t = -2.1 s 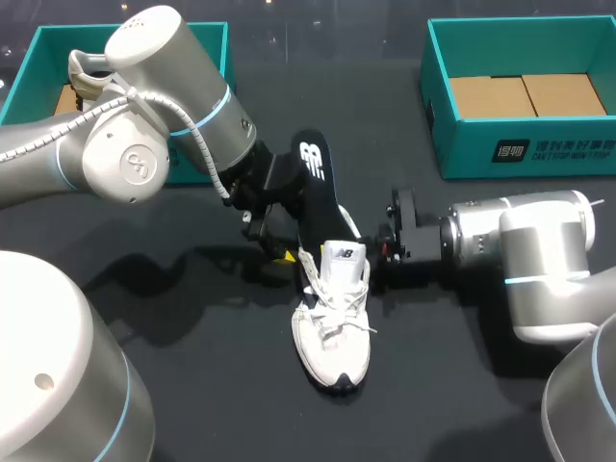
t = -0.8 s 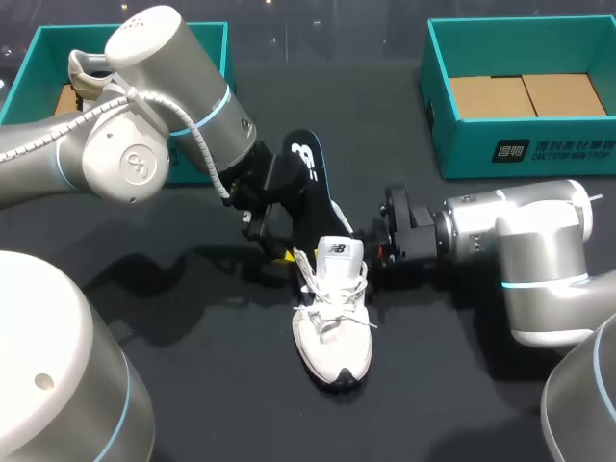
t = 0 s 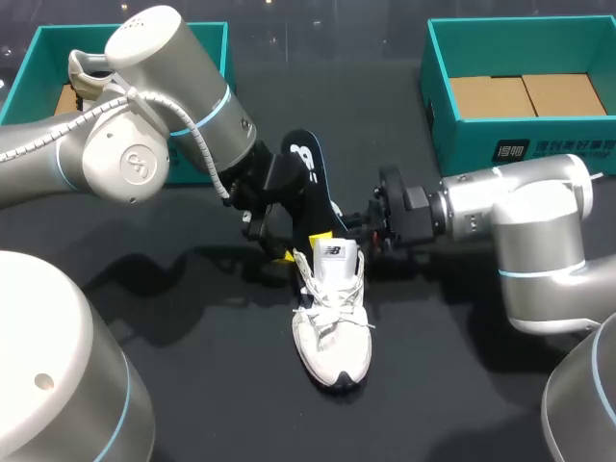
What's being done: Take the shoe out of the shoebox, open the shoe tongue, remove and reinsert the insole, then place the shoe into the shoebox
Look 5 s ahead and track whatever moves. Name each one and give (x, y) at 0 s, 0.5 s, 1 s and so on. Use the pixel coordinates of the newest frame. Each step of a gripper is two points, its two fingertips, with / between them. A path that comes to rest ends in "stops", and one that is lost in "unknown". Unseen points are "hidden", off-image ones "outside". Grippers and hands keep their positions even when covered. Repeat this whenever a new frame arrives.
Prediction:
black insole with white logo: (315, 216) (317, 224) (320, 233) (319, 238) (318, 241) (318, 241) (318, 241) (319, 248) (320, 255) (321, 259) (324, 270)
robot's right gripper: (309, 244)/(310, 235) (305, 230)/(305, 225) (309, 238)/(309, 236) (315, 254)/(315, 253) (312, 251)/(312, 242) (308, 239)/(308, 230) (305, 228)/(305, 227) (315, 254)/(315, 253) (310, 255)/(309, 246) (308, 235)/(307, 228) (313, 239)/(313, 238)

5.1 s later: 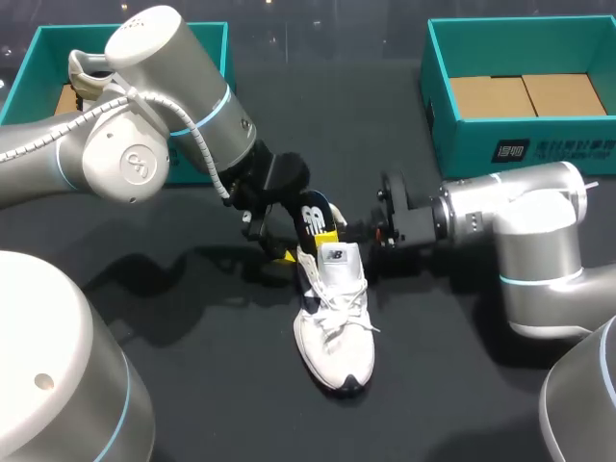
white New Balance sneaker: (333, 303) (334, 302) (336, 300) (337, 298) (337, 298) (337, 298) (346, 295) (344, 300) stops
black insole with white logo: (325, 272) (326, 282) (328, 280) (330, 281) (335, 291) (333, 286) (343, 281) (340, 292) (334, 290) (338, 286) (338, 283)
robot's right gripper: (315, 244)/(315, 243) (313, 253)/(313, 246) (304, 237)/(304, 229) (308, 238)/(308, 237) (312, 249)/(313, 247) (307, 241)/(309, 233) (311, 227)/(312, 227) (311, 252)/(312, 252) (298, 249)/(299, 246) (300, 244)/(302, 239) (303, 238)/(306, 230)

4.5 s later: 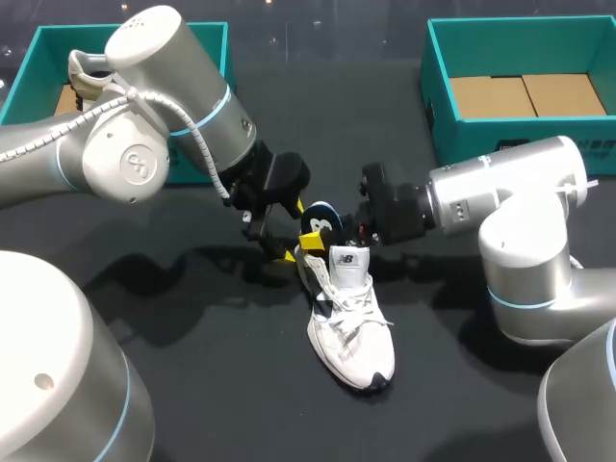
black insole with white logo: (338, 286) (338, 283) (339, 282) (344, 285) (341, 288) (340, 290) (340, 289) (340, 291) (341, 293) (341, 295) (341, 298)
robot's right gripper: (300, 244)/(302, 239) (303, 238)/(306, 230) (312, 230)/(314, 223) (330, 236)/(330, 235) (325, 260)/(326, 260) (315, 244)/(320, 237) (322, 232)/(325, 228) (325, 248)/(326, 247) (324, 251)/(327, 248) (321, 234)/(326, 228) (325, 249)/(326, 249)

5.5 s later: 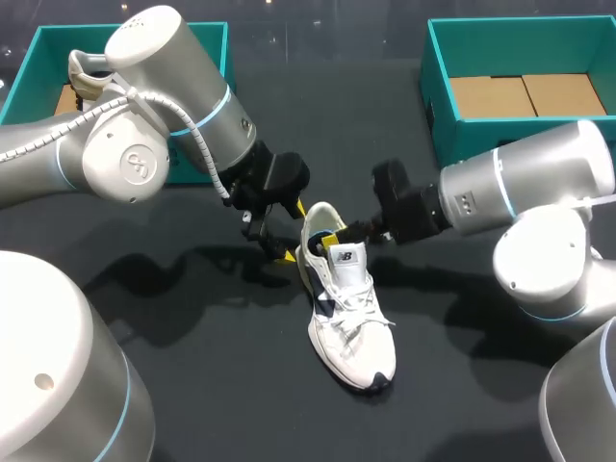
robot's left gripper: (298, 221)/(290, 261) (298, 221)/(290, 261) (298, 221)/(290, 261) (293, 216)/(280, 255) (269, 201)/(249, 238) (239, 176)/(212, 211) (210, 143)/(172, 176) (203, 138)/(164, 170) (197, 136)/(157, 168) stops
robot's right gripper: (324, 247)/(328, 244) (318, 234)/(327, 225) (321, 237)/(332, 228) (335, 222)/(347, 214) (345, 207)/(357, 200) (347, 195)/(361, 190) (348, 191)/(348, 191) (345, 194)/(346, 194) (330, 234)/(330, 234) (332, 230)/(332, 230) (326, 234)/(326, 234)

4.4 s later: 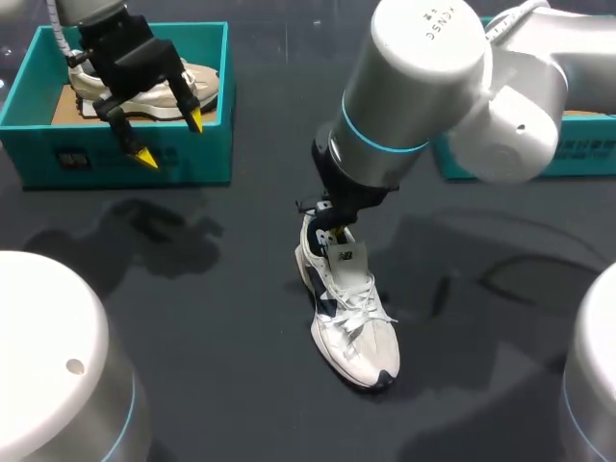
robot's right gripper: (329, 231)/(330, 231) (326, 238)/(326, 238) (328, 221)/(328, 221) (337, 227)/(338, 227) (333, 238)/(333, 238) (316, 227)/(317, 227) (317, 229)/(317, 229) (323, 252)/(323, 252) (317, 230)/(318, 230) (320, 245)/(320, 245) (327, 260)/(328, 259)

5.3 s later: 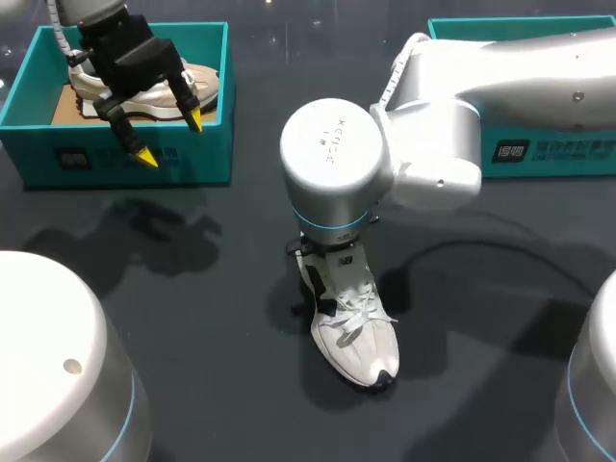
robot's right gripper: (330, 252)/(330, 252) (338, 272)/(338, 272) (330, 256)/(331, 256) (334, 252)/(337, 251) (328, 265)/(345, 260) (315, 271)/(359, 257) (309, 270)/(360, 254) (314, 277)/(367, 262) (335, 284)/(360, 276) (334, 266)/(338, 264) (326, 260)/(335, 256)

